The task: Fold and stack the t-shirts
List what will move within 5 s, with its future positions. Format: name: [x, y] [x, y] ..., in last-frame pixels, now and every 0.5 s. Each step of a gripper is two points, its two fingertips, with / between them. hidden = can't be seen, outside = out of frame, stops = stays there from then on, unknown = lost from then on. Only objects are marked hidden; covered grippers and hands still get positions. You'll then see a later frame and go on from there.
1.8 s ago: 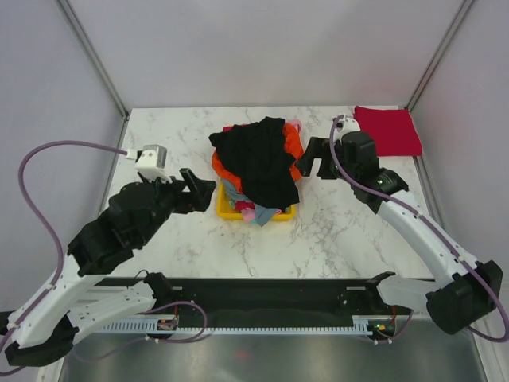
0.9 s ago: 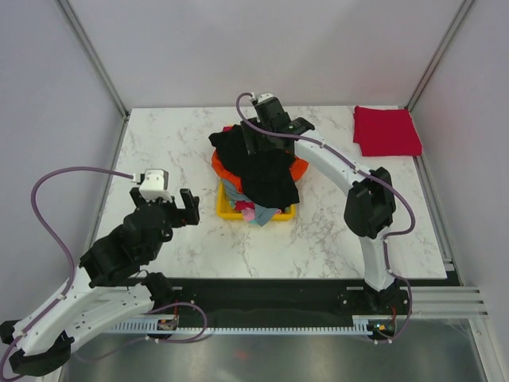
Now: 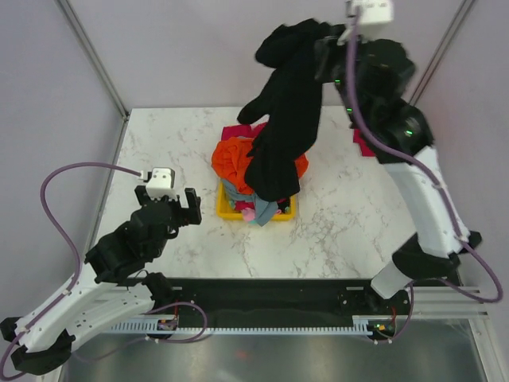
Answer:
black t-shirt: [286, 107] [403, 134] [369, 124] [379, 141] [387, 149] [385, 150] [401, 178] [334, 153] [244, 130] [251, 183] [254, 199]
yellow bin of clothes: [258, 175] [258, 175] [258, 175] [278, 179] [333, 198] [390, 216] [428, 215] stops
robot's left gripper: [169, 195]/[199, 197] [180, 184]/[210, 184] [211, 163]/[228, 159] [240, 169]/[241, 169] [307, 205]/[307, 205] [348, 204]/[348, 204] [382, 212]/[395, 205] [340, 206]/[360, 195] [197, 139]/[215, 125] [183, 195]/[204, 184] [176, 205]/[200, 194]
robot's right gripper: [318, 40]/[321, 40] [429, 23]/[433, 21] [391, 58]/[394, 56] [414, 68]/[417, 67] [410, 76]/[413, 74] [439, 93]/[442, 91] [441, 106]/[444, 104] [341, 73]/[343, 71] [269, 90]/[275, 84] [319, 174]/[347, 176] [244, 217]/[268, 208]

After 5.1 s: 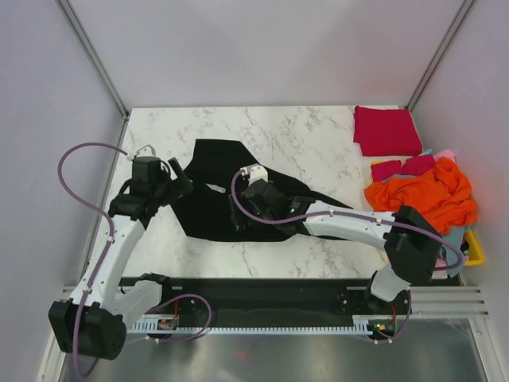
black t-shirt: [254, 199] [254, 199] [253, 196] [243, 177] [251, 181] [252, 181] [252, 181] [252, 181] [251, 181] [241, 179] [242, 183]
robot's left gripper: [166, 197]/[190, 184] [172, 208]/[185, 196] [188, 204]/[188, 204] [211, 219]/[211, 219] [224, 215]/[239, 208] [191, 194]/[194, 192] [188, 195]/[196, 192] [186, 194]/[195, 190] [188, 180]/[188, 180] [156, 146]/[156, 146] [161, 157]/[161, 157]
robot's right gripper: [234, 218]/[258, 208] [243, 212]/[267, 203] [273, 208]/[297, 205] [259, 154]/[280, 156] [257, 139]/[276, 140] [272, 156]/[293, 156] [276, 187]/[296, 185] [276, 189]/[296, 187] [283, 178]/[304, 178] [309, 121]/[331, 127] [302, 121]/[320, 128]

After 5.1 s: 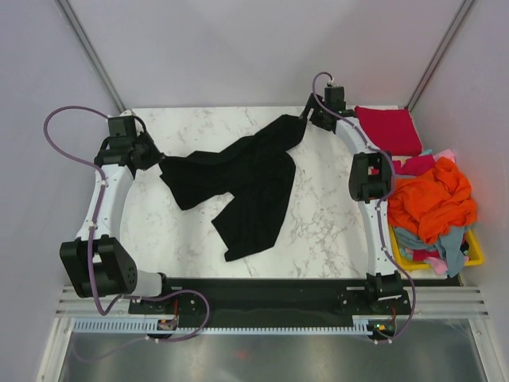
black t-shirt: [243, 183] [243, 183] [243, 182] [262, 156] [293, 172] [252, 190] [234, 197] [232, 198] [231, 199] [234, 193] [237, 185]
robot's left gripper: [162, 157]/[162, 157] [168, 157]/[168, 157] [162, 150]/[162, 150] [122, 117]/[122, 117] [76, 105]/[76, 105] [143, 85]/[143, 85] [146, 142]/[162, 132] [137, 154]/[155, 143] [152, 182]/[167, 171] [159, 182]/[172, 172] [159, 175]/[174, 164]
robot's right gripper: [300, 119]/[317, 125] [293, 123]/[293, 123] [296, 113]/[296, 113] [362, 40]/[362, 40] [481, 34]/[481, 34] [317, 23]/[318, 22] [283, 105]/[305, 104] [295, 117]/[318, 121] [287, 161]/[308, 166] [292, 133]/[312, 141] [295, 124]/[313, 131]

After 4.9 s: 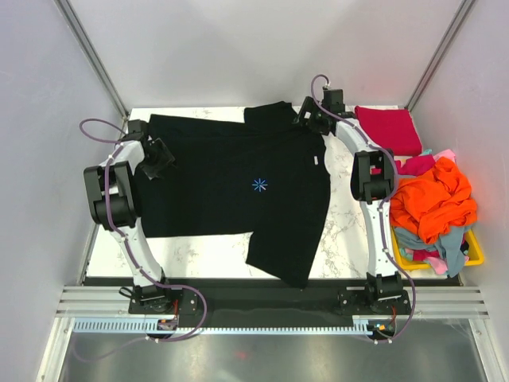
black t-shirt: [237, 185] [237, 185] [237, 185] [237, 185] [237, 185] [237, 185] [237, 185] [237, 185] [234, 176] [235, 162] [235, 159]
robot's left gripper: [164, 176]/[177, 166] [127, 193]/[141, 176] [129, 238]/[136, 218] [129, 240]/[134, 223] [132, 228]/[132, 228] [138, 223]/[138, 223] [141, 221]/[141, 221] [142, 222]/[142, 222] [141, 209]/[141, 209] [136, 186]/[136, 186] [144, 180]/[144, 180]
robot's right gripper: [295, 123]/[313, 130] [298, 113]/[318, 120] [275, 175]/[295, 176] [281, 193]/[301, 194] [295, 204]/[317, 208] [282, 282]/[306, 279] [290, 278]/[310, 280] [300, 279]/[300, 279] [311, 211]/[311, 211] [319, 167]/[319, 167] [322, 157]/[322, 157]

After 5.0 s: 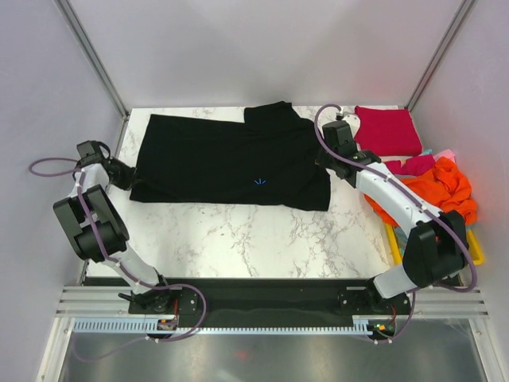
black t-shirt: [235, 159] [235, 158] [235, 158] [235, 158] [235, 158] [238, 158] [245, 164] [249, 171] stops
robot's left gripper: [144, 179]/[144, 179] [142, 169]/[142, 169] [141, 175]/[149, 162] [141, 195]/[148, 183] [146, 200]/[154, 188] [149, 191]/[149, 191] [155, 198]/[155, 198] [156, 217]/[168, 196] [158, 202]/[177, 188] [164, 205]/[183, 191] [165, 205]/[184, 192]
robot's right gripper: [322, 157]/[322, 157] [321, 150]/[321, 150] [311, 137]/[333, 145] [313, 179]/[333, 189] [314, 194]/[324, 199] [327, 197]/[327, 197] [342, 190]/[342, 191] [345, 200]/[362, 211] [313, 199]/[323, 203] [308, 196]/[317, 199] [309, 195]/[316, 198]

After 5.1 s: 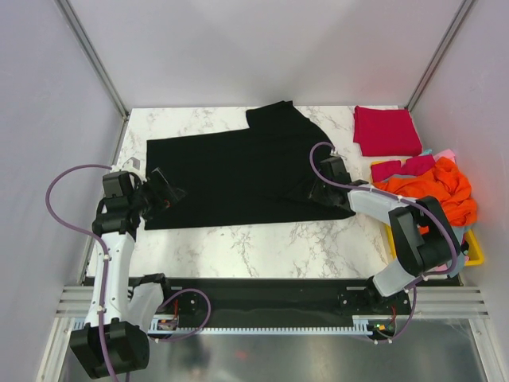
black t-shirt: [250, 173] [250, 173] [250, 173] [250, 173] [250, 173] [250, 173] [250, 173] [250, 174] [251, 177] [254, 182] [255, 184]
robot's left gripper: [165, 205]/[184, 192] [165, 205]/[184, 192] [165, 205]/[184, 192] [165, 205]/[184, 192] [160, 208]/[180, 193] [167, 237]/[183, 219] [160, 234]/[175, 215] [169, 221]/[169, 221] [169, 225]/[169, 225] [167, 220]/[181, 201] [163, 207]/[180, 192]
robot's right gripper: [309, 196]/[316, 198] [311, 200]/[317, 202] [308, 191]/[308, 191] [279, 159]/[293, 162] [290, 147]/[311, 150] [327, 213]/[348, 221] [337, 210]/[346, 214] [341, 212]/[341, 212] [347, 215]/[347, 215] [336, 205]/[359, 217] [287, 89]/[310, 93]

